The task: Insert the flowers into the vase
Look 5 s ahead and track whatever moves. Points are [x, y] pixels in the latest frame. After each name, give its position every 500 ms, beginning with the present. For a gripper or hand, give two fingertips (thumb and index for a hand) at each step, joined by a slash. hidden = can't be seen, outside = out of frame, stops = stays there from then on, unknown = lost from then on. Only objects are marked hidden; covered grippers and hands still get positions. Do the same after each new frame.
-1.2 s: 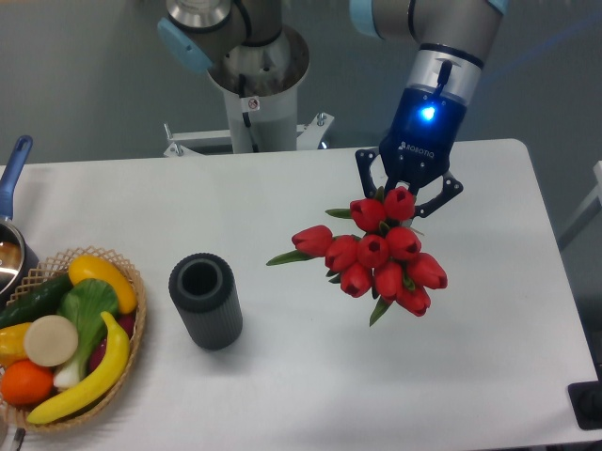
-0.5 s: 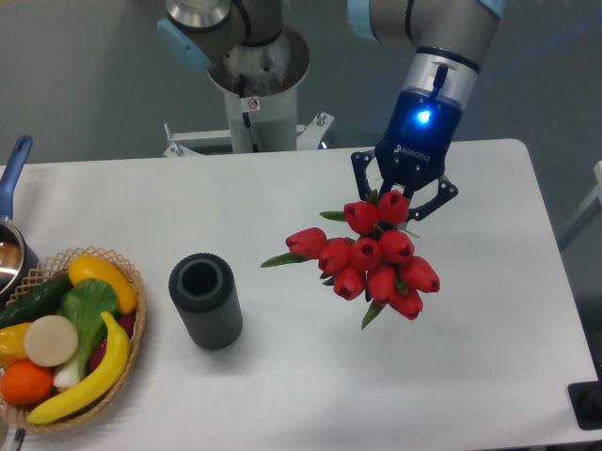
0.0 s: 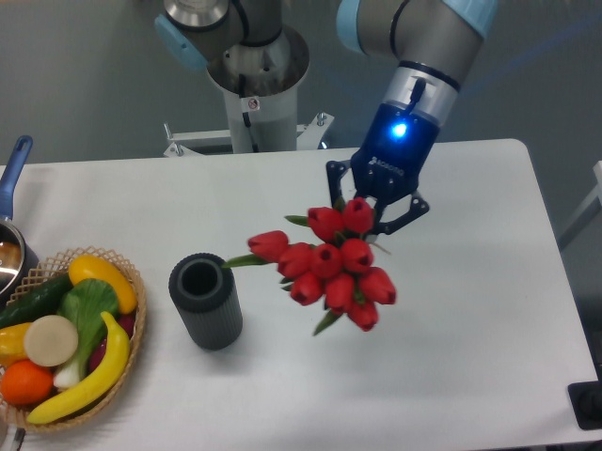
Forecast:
red tulip bouquet: [326, 263] [247, 242] [176, 222] [131, 226] [101, 243] [110, 259] [127, 270] [138, 280] [146, 287] [152, 293] [154, 295]
gripper: [354, 258]/[337, 251] [289, 253]/[274, 242] [219, 244]/[206, 231] [173, 254]/[161, 239] [146, 264]/[136, 248] [155, 272]/[145, 256] [166, 279]/[155, 263] [173, 284]/[162, 269] [177, 285]/[166, 270] [184, 294]/[173, 280] [186, 294]/[176, 279]

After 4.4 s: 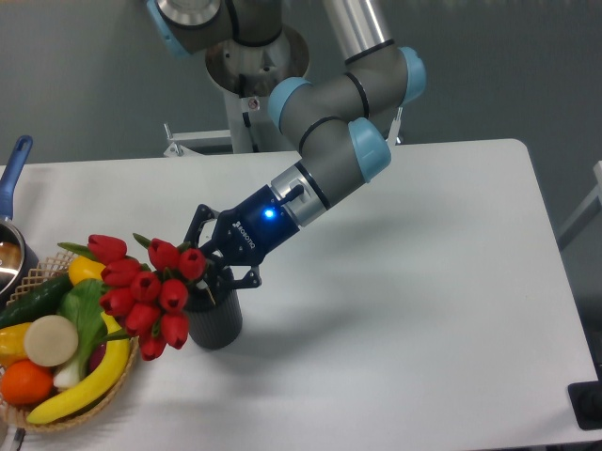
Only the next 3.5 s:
red tulip bouquet: [151, 293] [153, 294] [159, 292] [168, 286] [191, 273] [194, 272] stops
human hand: outside outside outside outside outside outside [209, 429]/[246, 376] [200, 369]/[252, 330]
gripper: [183, 293]/[173, 278] [186, 295]/[176, 280] [187, 294]/[176, 279] [193, 293]/[179, 273] [212, 297]/[180, 254] [217, 280]/[180, 234] [235, 272]/[195, 230] [343, 223]/[292, 201]

